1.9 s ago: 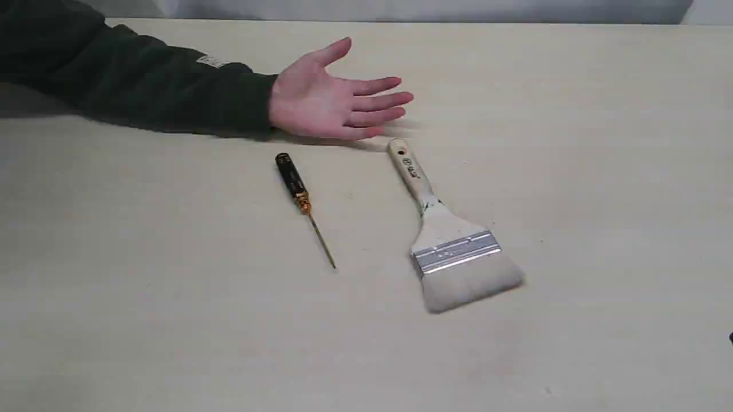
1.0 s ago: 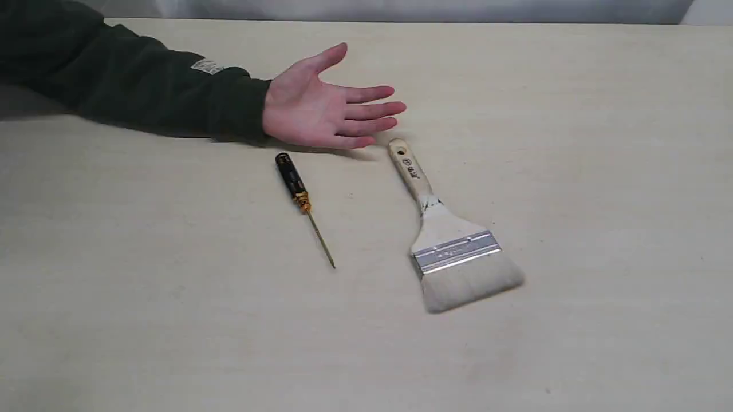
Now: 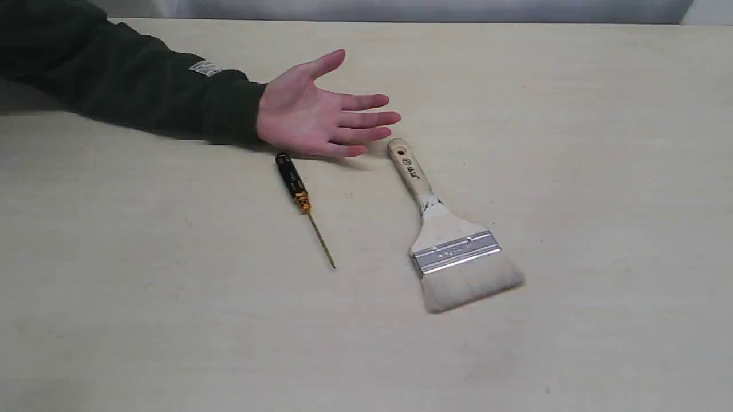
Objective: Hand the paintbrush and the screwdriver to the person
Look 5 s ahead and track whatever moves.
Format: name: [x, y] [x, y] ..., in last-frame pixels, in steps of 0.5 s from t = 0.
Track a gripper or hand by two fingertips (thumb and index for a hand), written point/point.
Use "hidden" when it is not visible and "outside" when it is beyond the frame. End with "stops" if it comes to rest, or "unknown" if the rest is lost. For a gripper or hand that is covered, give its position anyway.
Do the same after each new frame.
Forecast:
wide paintbrush with wooden handle: [451, 235] [451, 235] [451, 235] [451, 235] [451, 235] [451, 235] [455, 236] [466, 239] [439, 207] [416, 125] [379, 63]
person's hand: [342, 51]/[388, 100] [344, 51]/[391, 99] [347, 50]/[394, 97] [350, 48]/[397, 95] [350, 44]/[398, 88] [352, 37]/[403, 78] [354, 30]/[407, 69] stops
robot's right gripper: outside outside outside [466, 61]/[472, 60] [409, 138]/[452, 126] [409, 189]/[449, 177] [412, 207]/[452, 195] [430, 223]/[453, 215] [397, 201]/[420, 194] [393, 95]/[419, 88] [353, 4]/[379, 1]

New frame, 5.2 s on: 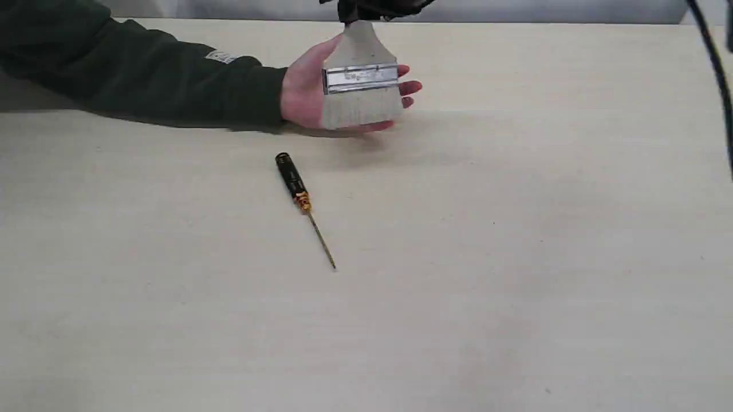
wide paintbrush with wooden handle: [360, 53] [360, 86] [353, 82] [101, 9] [61, 89] [21, 169] [5, 201] stops
black and gold screwdriver: [302, 204] [302, 204] [302, 204] [302, 204] [302, 204] [302, 204] [307, 203] [314, 202] [322, 201] [291, 124] [349, 61]
person's hand: [356, 31]/[409, 69] [354, 33]/[407, 68] [352, 31]/[369, 51] outside outside [321, 0]/[372, 9] [330, 10]/[383, 24] [345, 27]/[400, 49] [360, 45]/[417, 74] stops
robot's right gripper: [340, 13]/[365, 11] [337, 54]/[360, 52] [336, 28]/[382, 23] [363, 53]/[413, 43] [318, 156]/[364, 142] [278, 180]/[322, 164] [279, 193]/[321, 178] [284, 206]/[313, 187] [310, 207]/[323, 197] [271, 133]/[287, 123] [323, 59]/[340, 49]

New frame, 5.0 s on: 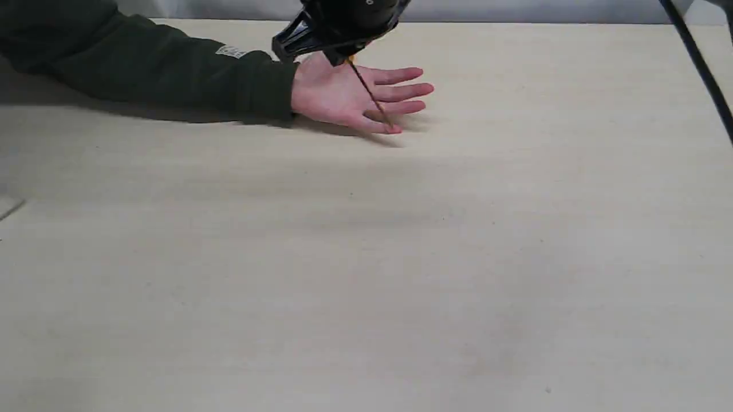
black and gold screwdriver: [349, 61] [366, 56] [378, 72] [376, 73] [340, 30] hidden hidden hidden hidden hidden hidden
person's hand: [356, 40]/[421, 72] [356, 40]/[423, 71] [356, 38]/[423, 70] [353, 31]/[409, 58] [342, 3]/[360, 11] outside outside outside outside outside outside
robot's right gripper: [323, 59]/[340, 49] [351, 54]/[366, 46] [365, 72]/[380, 66] [364, 71]/[398, 60] [380, 26]/[418, 15] [428, 33]/[434, 32] [494, 91]/[499, 89] [584, 167]/[589, 165] [667, 185]/[671, 182] [732, 185]/outside [721, 219]/[727, 214]

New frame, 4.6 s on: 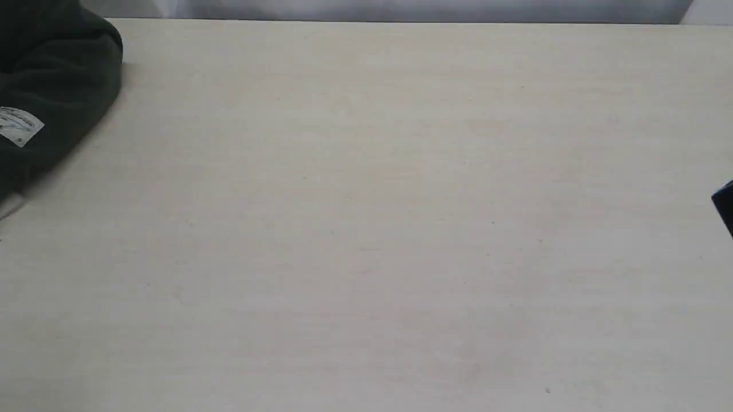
robot's right gripper: outside [708, 227]/[714, 222] [667, 261]/[672, 257] [665, 263]/[669, 260] [665, 263]/[669, 260] [684, 251]/[689, 247] outside outside stops

